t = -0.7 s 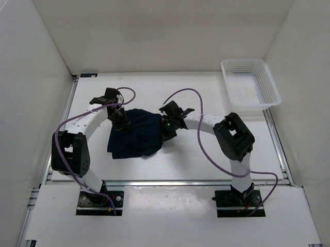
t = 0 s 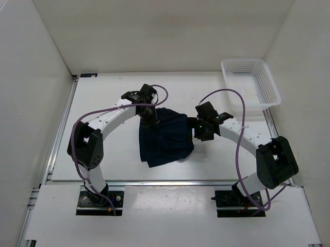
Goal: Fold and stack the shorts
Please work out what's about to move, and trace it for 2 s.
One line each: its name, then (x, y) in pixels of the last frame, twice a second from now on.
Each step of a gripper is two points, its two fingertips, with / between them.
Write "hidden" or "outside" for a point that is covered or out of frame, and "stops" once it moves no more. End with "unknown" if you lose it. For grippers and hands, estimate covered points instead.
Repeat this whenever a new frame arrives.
navy blue shorts: (165, 137) (158, 141) stops
robot's left gripper: (157, 130)/(158, 130) (135, 143)/(150, 138) (143, 126)/(143, 126) (142, 126)/(142, 126) (117, 98)/(136, 92)
robot's right gripper: (187, 139)/(201, 139) (187, 140)/(202, 140) (183, 121)/(183, 121) (176, 122)/(176, 122) (203, 109)/(222, 113)

